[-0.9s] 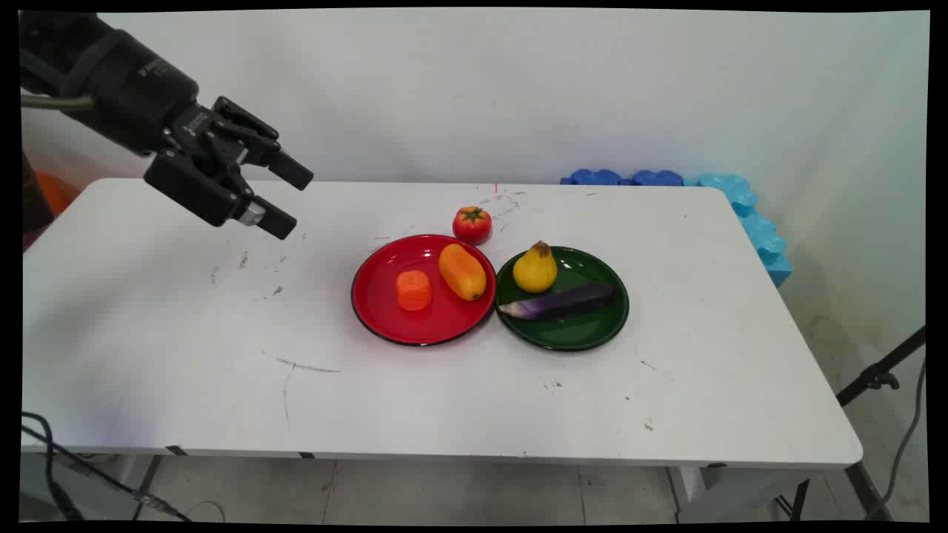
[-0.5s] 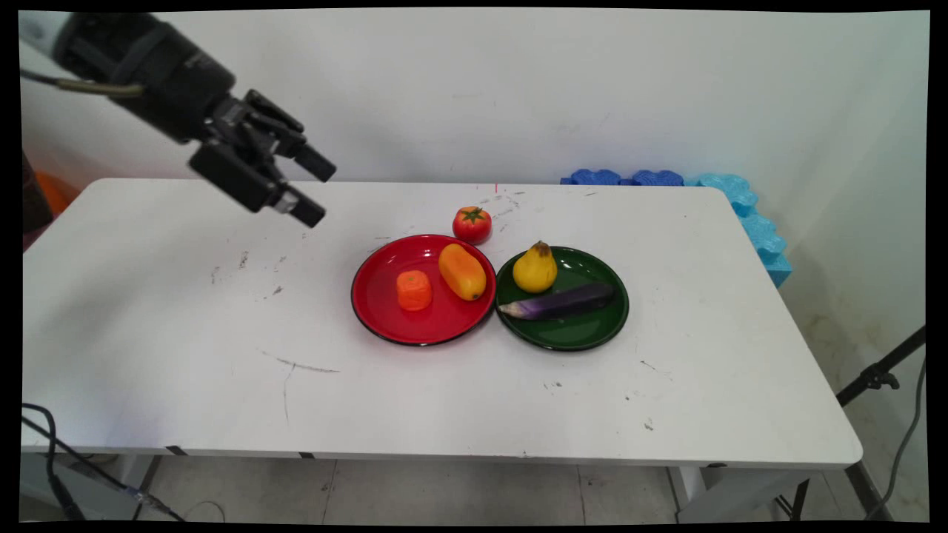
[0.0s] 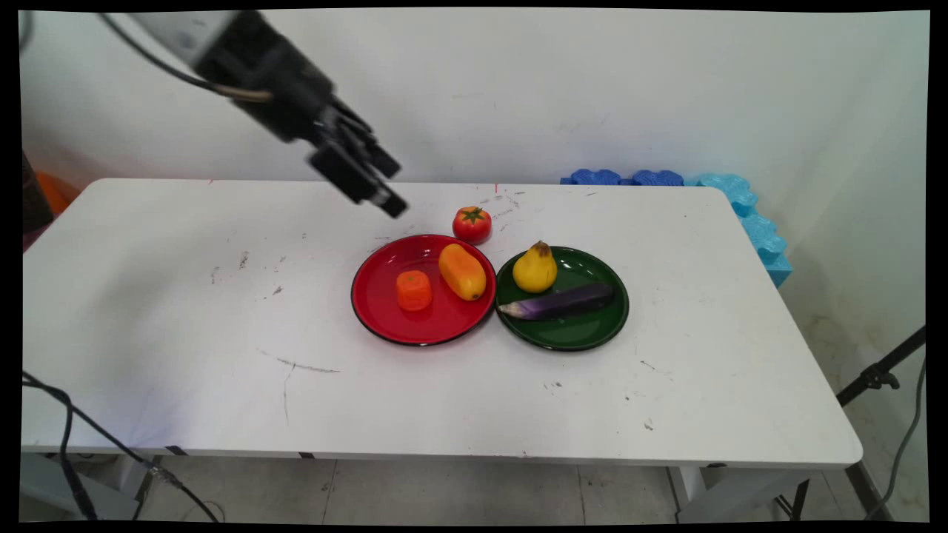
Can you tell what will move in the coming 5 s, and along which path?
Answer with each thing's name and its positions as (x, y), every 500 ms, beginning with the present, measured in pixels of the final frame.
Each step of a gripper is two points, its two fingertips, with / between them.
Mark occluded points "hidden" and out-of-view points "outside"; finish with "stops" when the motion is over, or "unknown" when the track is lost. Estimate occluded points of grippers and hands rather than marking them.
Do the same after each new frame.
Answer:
purple eggplant: (558, 303) (558, 303) (558, 303) (558, 303) (558, 303) (558, 303) (559, 307) (545, 311) (519, 313) (494, 315) (478, 350)
black robot gripper: (401, 210)/(396, 172) (476, 235)/(461, 197) (522, 261)/(507, 224) (565, 286)/(551, 252) (598, 306)/(585, 274) (598, 311)/(589, 279) (594, 314)/(589, 291) (574, 318)/(574, 298) (547, 321)/(550, 302) (520, 325)/(526, 306) (500, 362)/(508, 342)

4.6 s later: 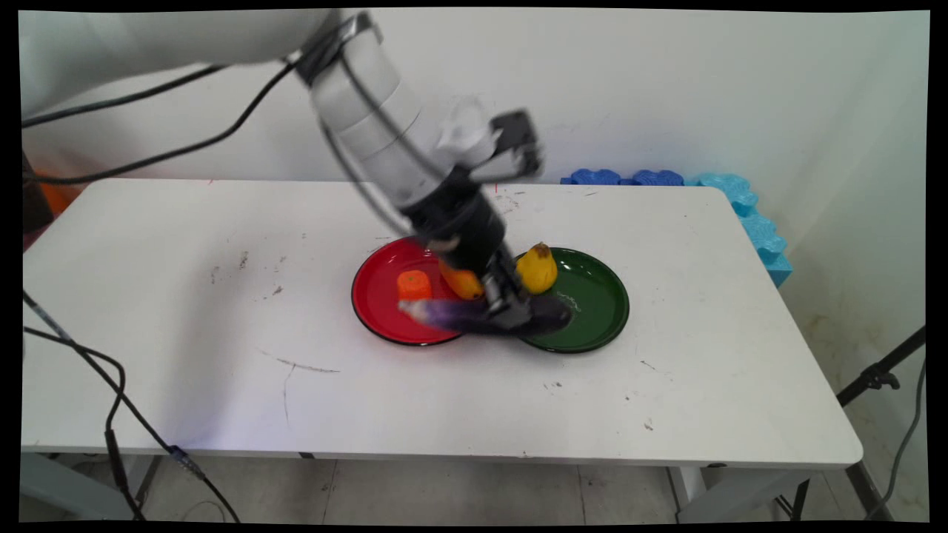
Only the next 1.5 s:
purple eggplant: (489, 315) (475, 358) (461, 401) (467, 413)
black robot gripper: (514, 326)/(521, 306) (496, 372)/(505, 351) (478, 417)/(488, 395) (483, 434)/(497, 395)

